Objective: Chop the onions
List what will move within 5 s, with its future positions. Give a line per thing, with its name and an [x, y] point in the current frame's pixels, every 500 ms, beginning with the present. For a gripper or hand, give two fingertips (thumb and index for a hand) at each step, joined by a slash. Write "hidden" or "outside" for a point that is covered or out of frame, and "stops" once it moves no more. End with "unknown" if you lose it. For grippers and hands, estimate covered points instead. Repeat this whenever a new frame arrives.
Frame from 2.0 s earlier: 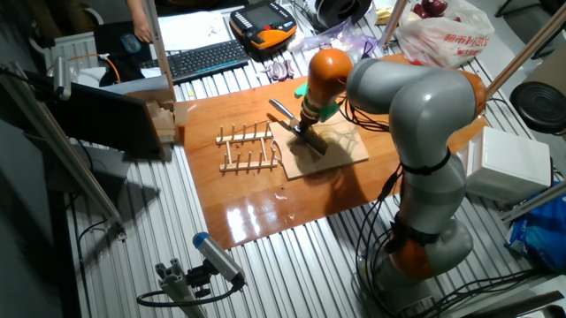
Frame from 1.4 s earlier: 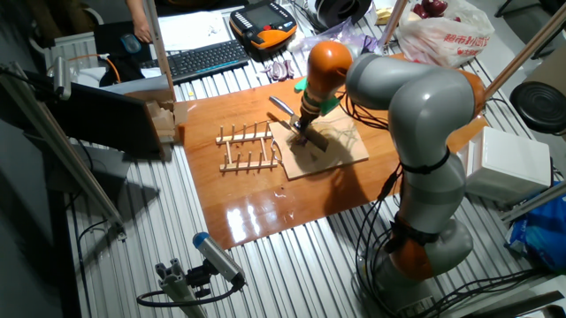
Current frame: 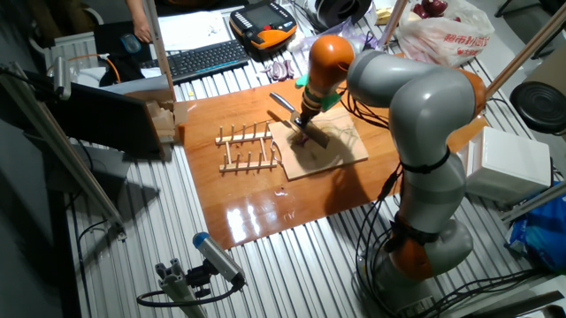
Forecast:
gripper: [300, 128]/[300, 127] [300, 130]/[300, 130] [299, 131]/[300, 130] [301, 127]/[301, 127] [302, 128]/[302, 128] [300, 129]/[300, 129] [295, 128]/[296, 128] [294, 135]/[294, 134] stops

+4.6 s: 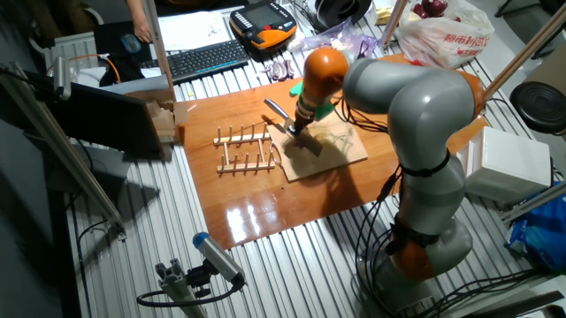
steel cleaver knife: [296, 130] [293, 128] [289, 126] [283, 124] [282, 124] [285, 121] [291, 115] [297, 113] [299, 112] [292, 114] [280, 125]
human hand: [152, 36]/[148, 42] [152, 36]/[148, 42] [152, 36]/[148, 42] [152, 36]/[148, 42] [152, 36]/[148, 42] [176, 44]/[173, 51] [236, 63]/[236, 73] [281, 105]/[279, 113] [281, 117]/[287, 133] [228, 56]/[224, 64] [167, 15]/[164, 23]
gripper: [294, 134]/[294, 134] [292, 133]/[293, 133] [287, 131]/[287, 131] [278, 127]/[279, 127] [278, 128]/[278, 128] [280, 125]/[281, 125] [287, 121]/[287, 121] [293, 118]/[294, 118] [294, 117]/[294, 117] [288, 119]/[288, 119] [277, 127]/[277, 127]

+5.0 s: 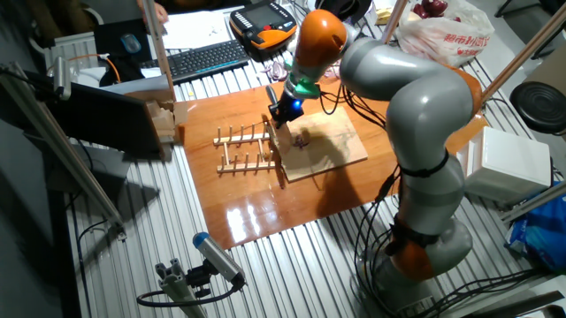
steel cleaver knife: [280, 125] [280, 124] [279, 124] [281, 122] [281, 121] [281, 121] [281, 121] [277, 120] [263, 124] stops
gripper: [277, 127]/[277, 127] [275, 127]/[276, 127] [277, 125]/[277, 126] [277, 125]/[278, 125] [278, 125]/[278, 125] [278, 125]/[278, 125] [278, 125]/[278, 125] [276, 123]/[276, 123] [262, 126]/[262, 126] stops

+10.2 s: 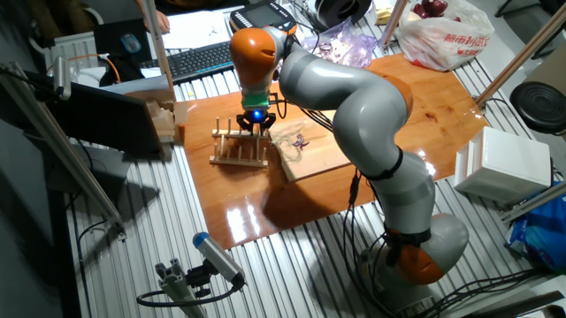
human hand: [169, 25]/[166, 34] [169, 25]/[166, 34] [169, 25]/[166, 34] [169, 25]/[166, 34] [169, 25]/[166, 34] [169, 25]/[166, 34] [169, 25]/[166, 34] [169, 25]/[166, 34] [169, 25]/[166, 34] [166, 30]/[163, 40] [157, 50]/[154, 60]
gripper: [251, 134]/[259, 134] [252, 134]/[254, 134] [256, 134]/[256, 134] [258, 135]/[258, 135] [256, 137]/[257, 137] [256, 139]/[257, 139] [253, 142]/[255, 142] [250, 142]/[258, 141] [260, 131]/[265, 130] [277, 126]/[277, 126] [279, 124]/[279, 124]

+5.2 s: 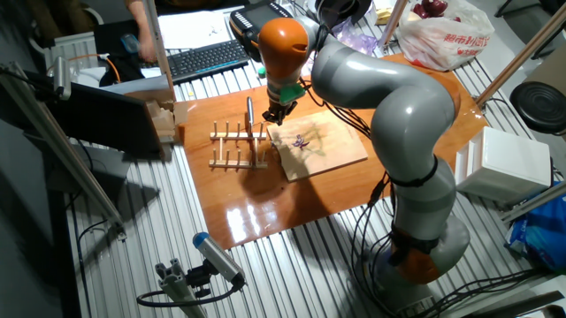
human hand: [157, 53]/[154, 62] [212, 34]/[213, 48] [225, 40]/[228, 49] [203, 50]/[205, 61] [233, 42]/[236, 52] [198, 24]/[195, 34] [192, 28]/[193, 36] stops

